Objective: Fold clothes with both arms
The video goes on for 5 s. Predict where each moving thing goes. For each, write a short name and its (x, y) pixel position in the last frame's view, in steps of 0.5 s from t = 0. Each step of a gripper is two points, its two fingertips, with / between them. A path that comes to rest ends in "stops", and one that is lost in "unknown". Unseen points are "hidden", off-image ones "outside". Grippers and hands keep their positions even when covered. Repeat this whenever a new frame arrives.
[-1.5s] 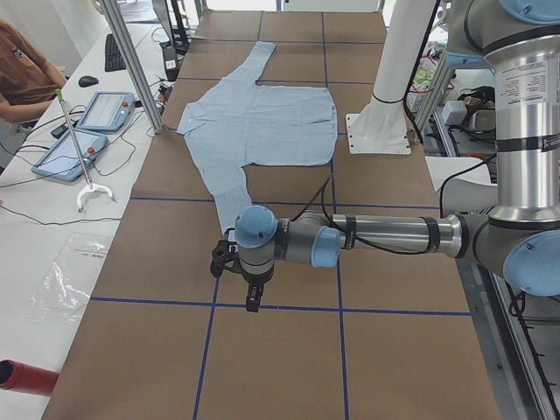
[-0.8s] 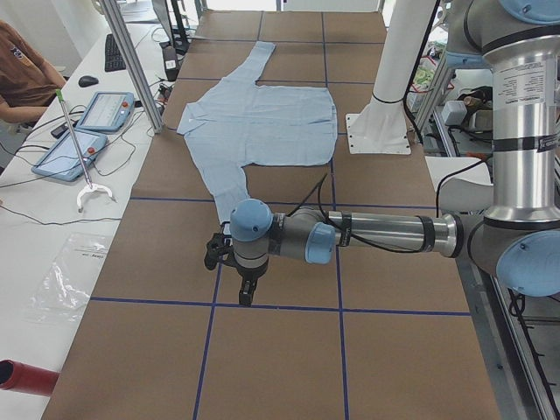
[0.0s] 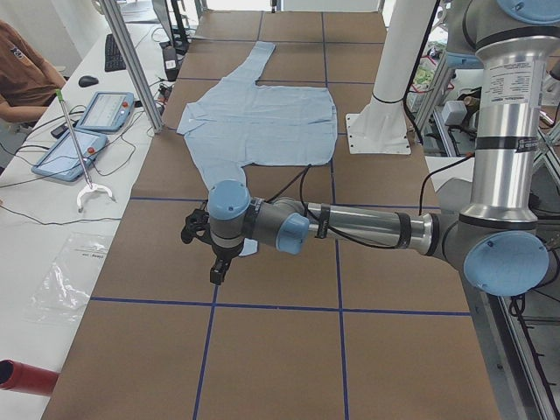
robot's right gripper: (273, 13)/(272, 7) (268, 31)/(267, 25) (267, 40)/(266, 34) (267, 44)/(266, 38) (268, 45)/(268, 41) (268, 45)/(268, 41) (268, 44)/(268, 43) (266, 43)/(266, 43) (262, 42)/(262, 42) (245, 37)/(245, 37) (235, 51)/(235, 51)

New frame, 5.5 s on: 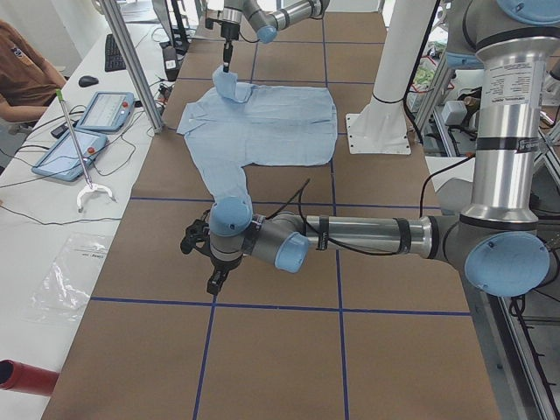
robot's left gripper: (217, 288)/(232, 260) (217, 288)/(232, 261) (217, 288)/(232, 261) (217, 288)/(231, 261) (216, 289)/(230, 262) (216, 287)/(227, 259) (227, 274)/(236, 249) (240, 259)/(248, 237) (236, 257)/(243, 237) (236, 258)/(241, 243) (237, 258)/(241, 246)
robot's right gripper: (226, 73)/(226, 73) (227, 87)/(227, 87) (229, 110)/(229, 110) (231, 132)/(231, 132) (233, 141)/(234, 133) (235, 125)/(236, 115) (243, 96)/(242, 86) (248, 76)/(246, 67) stops

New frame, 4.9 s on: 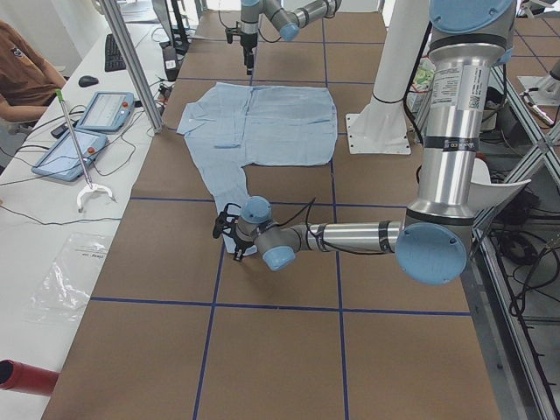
light blue long-sleeved shirt: (252, 134) (252, 134) (252, 134) (253, 133) (253, 132) (255, 129) (257, 126) stops
robot's left gripper: (237, 257)/(241, 245) (239, 257)/(243, 247) (240, 253)/(242, 249) (242, 237)/(242, 237) (233, 184)/(233, 183) (228, 119)/(228, 119) (233, 75)/(233, 74) (244, 80)/(244, 79) (249, 86)/(249, 85) (254, 83)/(254, 83) (256, 85)/(256, 72)
robot's right gripper: (249, 75)/(247, 66) (249, 75)/(247, 66) (249, 75)/(247, 66) (249, 75)/(247, 65) (252, 68)/(250, 58) (261, 50)/(259, 42) (267, 39)/(264, 30) stops

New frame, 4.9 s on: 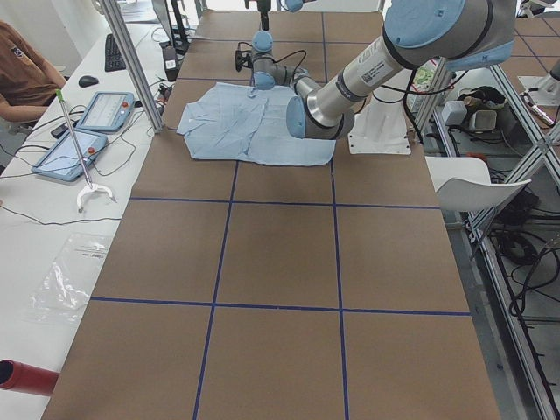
robot's left gripper: (256, 84)/(256, 74) (256, 96)/(257, 77) (263, 116)/(265, 98) (273, 129)/(276, 110) (275, 132)/(278, 114) (275, 132)/(279, 113) (275, 131)/(279, 112) (275, 131)/(279, 112) (276, 131)/(279, 113) (276, 135)/(279, 117) (294, 153)/(293, 135)
robot's right gripper: (266, 36)/(264, 29) (269, 36)/(268, 30) (281, 48)/(281, 42) (296, 67)/(296, 60) (315, 85)/(315, 77) (321, 90)/(321, 81) (322, 93)/(322, 87) (322, 93)/(322, 88) (323, 92)/(323, 89) (321, 88)/(321, 88) (318, 85)/(318, 85)

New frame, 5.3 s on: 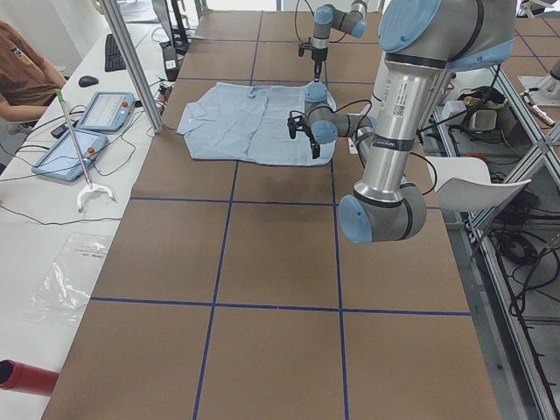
light blue long-sleeved shirt: (259, 125) (259, 125) (259, 125) (258, 124) (257, 124) (256, 123) (254, 122) (252, 122) (245, 121) (237, 121) (231, 120)
robot's left gripper: (315, 158)/(312, 142) (324, 161)/(321, 148) (322, 165)/(319, 154) (321, 165)/(320, 158) (320, 159)/(320, 159) (322, 153)/(322, 153) (320, 154)/(320, 154) (314, 150)/(314, 150) (289, 136)/(289, 136) (260, 132)/(260, 132) (235, 127)/(235, 127)
robot's right gripper: (316, 84)/(316, 84) (315, 83)/(315, 83) (313, 82)/(313, 82) (312, 81)/(312, 81) (311, 80)/(311, 80) (308, 76)/(308, 75) (305, 72)/(305, 72) (302, 69)/(302, 69) (286, 64)/(287, 63) (268, 58)/(268, 58) (252, 60)/(253, 60)

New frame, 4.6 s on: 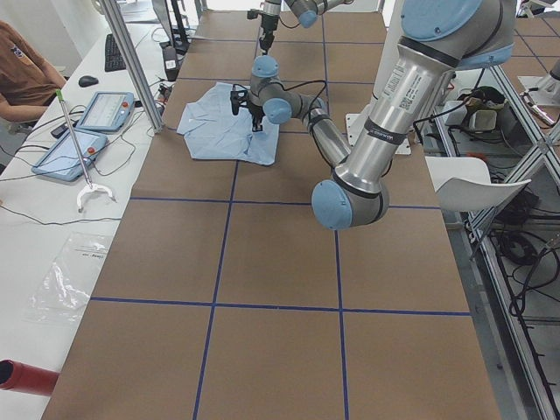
robot's left gripper: (254, 131)/(254, 131) (226, 127)/(226, 127) (207, 136)/(207, 136) (204, 146)/(204, 146) (205, 147)/(204, 145) (205, 152)/(204, 136) (206, 150)/(205, 131) (208, 150)/(207, 132) (208, 151)/(207, 132) (209, 151)/(207, 132) (215, 148)/(212, 128)
robot's right gripper: (264, 58)/(264, 58) (247, 62)/(247, 62) (229, 62)/(229, 62) (217, 68)/(217, 68) (216, 72)/(216, 72) (220, 77)/(226, 72) (244, 83)/(248, 76) (255, 87)/(259, 80) (258, 87)/(259, 86) (264, 80)/(264, 80) (300, 68)/(300, 68)

